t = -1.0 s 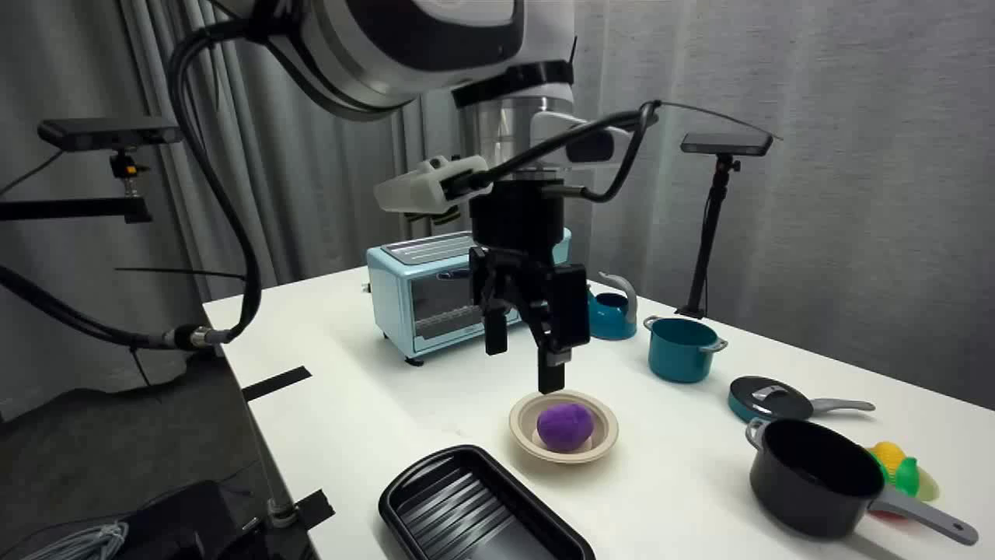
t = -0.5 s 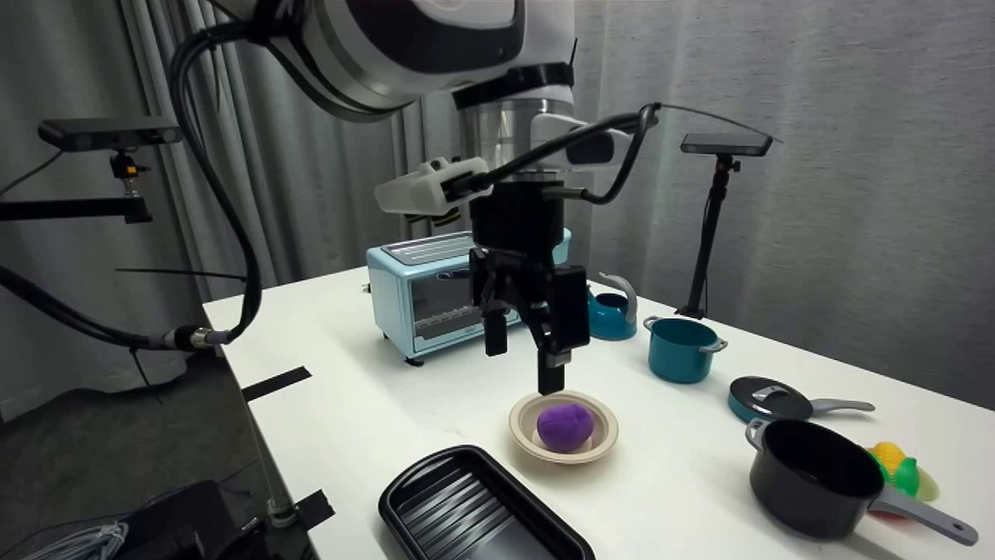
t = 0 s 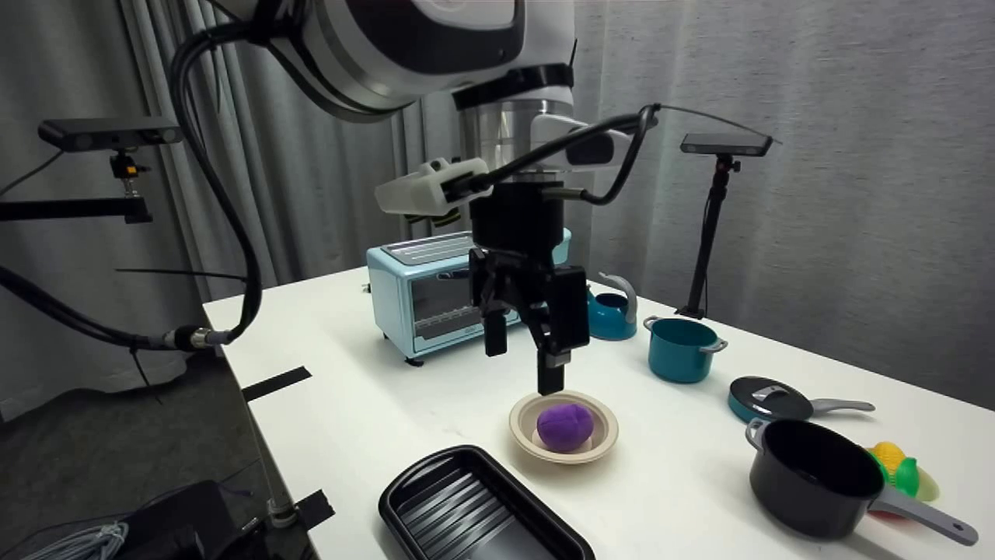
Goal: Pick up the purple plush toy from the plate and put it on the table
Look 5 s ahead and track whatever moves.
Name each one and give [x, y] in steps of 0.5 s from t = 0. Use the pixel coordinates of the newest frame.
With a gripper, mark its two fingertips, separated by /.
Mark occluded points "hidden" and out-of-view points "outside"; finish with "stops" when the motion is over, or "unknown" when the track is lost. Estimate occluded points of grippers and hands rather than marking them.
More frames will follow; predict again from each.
purple plush toy: [564, 426] [564, 426] [564, 426] [564, 426] [567, 422] [572, 415] [576, 410] [580, 402] [597, 364] [622, 336] [645, 392]
beige plate: [563, 428] [563, 428] [563, 428] [563, 428] [568, 421] [578, 409] [586, 401] [592, 398] [602, 406] stops
gripper: [551, 391]/[500, 356] [541, 384]/[493, 354] [546, 373]/[506, 347] [548, 399]/[514, 372] [555, 419]/[526, 391] [571, 435]/[544, 407] [579, 434]/[556, 410] [572, 428]/[563, 419] [585, 390]/[581, 386] [610, 359]/[604, 354] [632, 414]/[625, 408]

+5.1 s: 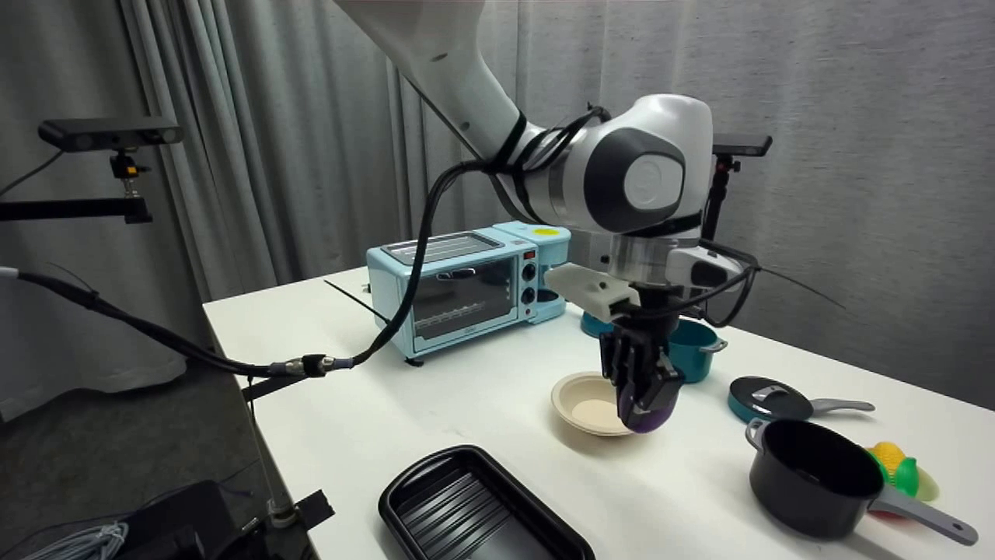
purple plush toy: [648, 400] [655, 476] [665, 497] [689, 510] [712, 513] [735, 516] [752, 518] stops
gripper: [633, 426]/[626, 420] [637, 507]/[631, 500] [650, 526]/[643, 518] [675, 543]/[665, 533] outside/[663, 524] [732, 517]/[674, 469] [767, 460]/[697, 417] [765, 414]/[694, 375] [758, 409]/[689, 370] stops

